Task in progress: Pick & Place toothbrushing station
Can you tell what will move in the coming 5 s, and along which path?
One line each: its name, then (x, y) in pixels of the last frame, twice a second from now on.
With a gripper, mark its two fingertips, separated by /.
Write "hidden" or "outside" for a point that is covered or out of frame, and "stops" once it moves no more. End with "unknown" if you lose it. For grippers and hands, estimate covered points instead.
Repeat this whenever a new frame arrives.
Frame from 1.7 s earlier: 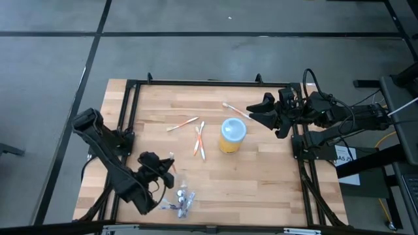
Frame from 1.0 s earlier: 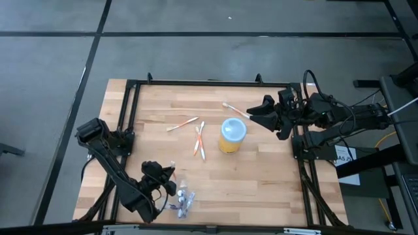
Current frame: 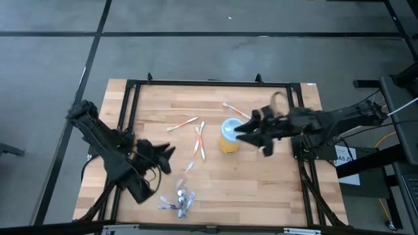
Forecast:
wrapped orange and white toothbrush: (237, 111) (237, 111) (237, 111) (237, 111) (237, 111) (237, 111) (237, 111) (237, 110) (239, 108) (239, 95) (238, 79)
robot's left gripper: (170, 145)/(175, 148) (160, 121)/(163, 124) (160, 113)/(163, 115) (159, 112)/(162, 114) (156, 109)/(159, 111) (160, 109)/(162, 111) (161, 109)/(162, 111) (161, 110)/(162, 111) (161, 110)/(162, 111) (160, 107)/(161, 109) (161, 98)/(165, 102)
robot's right gripper: (236, 137)/(234, 130) (228, 113)/(230, 103) (256, 102)/(259, 96) (249, 118)/(252, 114) (249, 122)/(252, 118) (247, 120)/(250, 116) (246, 119)/(248, 116) (247, 118)/(247, 118) (248, 114)/(248, 114) (247, 107)/(247, 107) (248, 92)/(248, 92)

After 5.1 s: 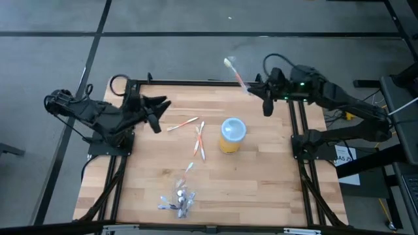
wrapped orange and white toothbrush: (238, 76) (236, 89) (232, 97) (227, 101) (224, 102) (224, 101) (223, 99) (221, 98) (210, 102) (189, 131) (180, 159)
robot's left gripper: (167, 97)/(171, 101) (208, 91)/(209, 99) (222, 93)/(222, 102) (222, 91)/(221, 100) (222, 92)/(222, 98) (221, 94)/(221, 95) (220, 93)/(220, 93) (217, 90)/(217, 90) (207, 97)/(207, 97) (187, 127)/(187, 127) (179, 153)/(179, 153)
robot's right gripper: (247, 90)/(247, 90) (246, 103)/(246, 103) (243, 110)/(243, 110) (236, 115)/(236, 115) (232, 114)/(232, 114) (232, 114)/(232, 114) (233, 116)/(233, 114) (235, 116)/(234, 112) (249, 100)/(248, 94) (270, 92)/(268, 86) (270, 93)/(268, 87)

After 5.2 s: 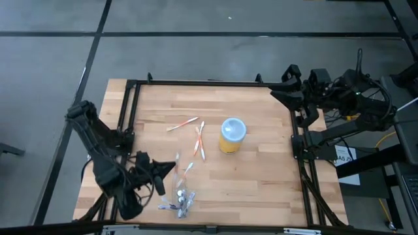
wrapped orange and white toothbrush: (176, 170) (175, 179) (176, 174) (180, 175) (183, 174) stops
robot's left gripper: (176, 162)/(176, 162) (174, 173)/(174, 173) (175, 169)/(175, 169) (179, 170)/(179, 170) (180, 174)/(180, 174) (176, 175)/(179, 179) (172, 152)/(176, 157) (173, 137)/(177, 141) (170, 118)/(173, 122) (167, 113)/(170, 116) (164, 121)/(167, 123)
robot's right gripper: (270, 92)/(269, 87) (266, 100)/(265, 95) (263, 108)/(261, 102) (264, 110)/(262, 104) (264, 111)/(263, 105) (265, 113)/(263, 107) (255, 121)/(254, 115) (239, 123)/(238, 117) (232, 114)/(231, 110) (219, 99)/(218, 96) (227, 81)/(226, 77)

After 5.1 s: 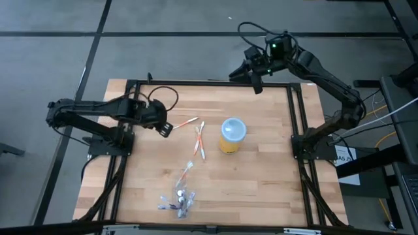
orange and white toothbrush: (182, 124) (182, 124) (182, 124) (182, 124) (182, 124) (182, 124) (182, 124) (182, 124) (177, 127) (165, 144) (151, 170)
robot's left gripper: (162, 122)/(166, 124) (163, 123)/(168, 125) (164, 125)/(169, 128) (167, 126)/(169, 128) (167, 128)/(169, 130) (171, 126)/(173, 131) (171, 129)/(173, 133) (172, 132)/(173, 132) (167, 132)/(167, 133) (155, 149)/(155, 149) (133, 175)/(133, 175)
robot's right gripper: (228, 80)/(228, 77) (231, 82)/(231, 78) (229, 87)/(229, 83) (229, 87)/(229, 83) (229, 87)/(229, 83) (229, 86)/(229, 82) (228, 87)/(228, 83) (228, 86)/(228, 82) (227, 88)/(227, 84) (226, 92)/(226, 87) (228, 94)/(228, 89)

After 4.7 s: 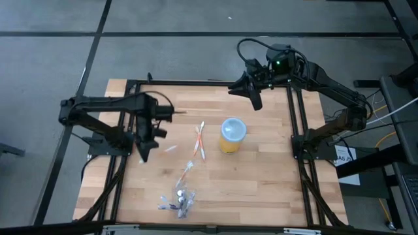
wrapped orange and white toothbrush: (184, 176) (184, 176) (184, 176) (184, 176) (184, 176) (185, 176) (194, 177) (200, 178) stops
wrapped orange and white toothbrush: (184, 174) (184, 174) (184, 174) (184, 174) (184, 174) (184, 174) (193, 175) (199, 176) stops
orange and white toothbrush: (158, 154) (147, 180) (161, 185) (163, 189) (167, 185) (173, 182) (180, 179) (183, 178) (182, 180) (194, 178) (197, 178)
robot's left gripper: (146, 161)/(146, 161) (131, 184)/(132, 184) (148, 190)/(148, 190) (148, 193)/(148, 193) (155, 188)/(156, 189) (160, 184)/(161, 184) (175, 175)/(176, 175) (169, 179)/(171, 180) (172, 176)/(176, 177) (189, 167)/(193, 167) (179, 157)/(182, 161)
robot's right gripper: (228, 93)/(227, 88) (229, 95)/(228, 90) (230, 98)/(229, 93) (234, 100)/(233, 96) (233, 104)/(232, 99) (233, 106)/(232, 101) (233, 107)/(232, 102) (233, 107)/(232, 102) (232, 106)/(231, 101) (232, 105)/(231, 101) (237, 108)/(237, 104)

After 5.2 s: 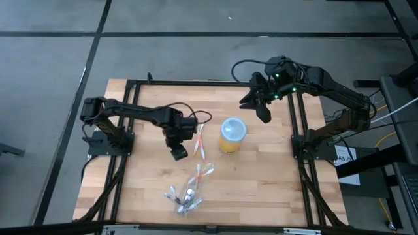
wrapped orange and white toothbrush: (200, 178) (200, 178) (200, 178) (200, 178) (200, 178) (198, 177) (197, 177) (191, 174) stops
wrapped orange and white toothbrush: (199, 176) (199, 176) (199, 176) (199, 176) (198, 176) (197, 175) (196, 175) (191, 172) (189, 171) stops
orange and white toothbrush: (197, 178) (197, 178) (197, 178) (197, 178) (197, 177) (196, 176) (195, 174) (189, 171) (188, 171) (183, 173) (177, 175)
robot's left gripper: (176, 153)/(179, 158) (167, 140)/(169, 144) (156, 133)/(157, 137) (155, 133)/(156, 137) (152, 133)/(153, 137) (149, 135)/(150, 138) (148, 137)/(149, 141) (150, 138)/(151, 141) (143, 139)/(144, 142) (133, 156)/(134, 160) (136, 179)/(137, 183)
robot's right gripper: (239, 108)/(239, 104) (239, 127)/(239, 123) (231, 178)/(231, 174) (225, 177)/(225, 173) (214, 197)/(215, 194) (207, 189)/(209, 186) (199, 178)/(201, 175) (193, 174)/(194, 171) (193, 168)/(195, 165) (199, 156)/(201, 153) (203, 150)/(205, 148)

